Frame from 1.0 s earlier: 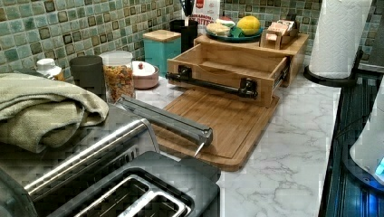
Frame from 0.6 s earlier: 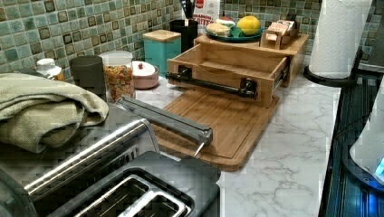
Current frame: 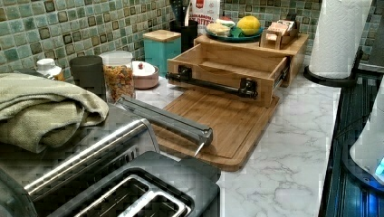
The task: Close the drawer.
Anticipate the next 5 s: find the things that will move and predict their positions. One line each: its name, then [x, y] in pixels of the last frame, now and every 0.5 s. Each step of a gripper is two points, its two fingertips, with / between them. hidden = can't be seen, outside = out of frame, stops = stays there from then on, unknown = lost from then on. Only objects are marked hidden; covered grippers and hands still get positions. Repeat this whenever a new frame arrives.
wooden drawer with black handle: [227, 72] [227, 72] [227, 72] [227, 72] [227, 72] [227, 72] [231, 69] [239, 62] [245, 57] [248, 54] [248, 54]
black robot gripper: [179, 25]/[182, 25] [183, 49]/[186, 49] [184, 73]/[187, 73] [186, 83]/[190, 83] [189, 90]/[193, 90] [192, 94]/[197, 94] [204, 89]/[209, 89] [214, 80]/[219, 80] [222, 74]/[227, 74] [229, 70]/[233, 70] [229, 71]/[233, 70]

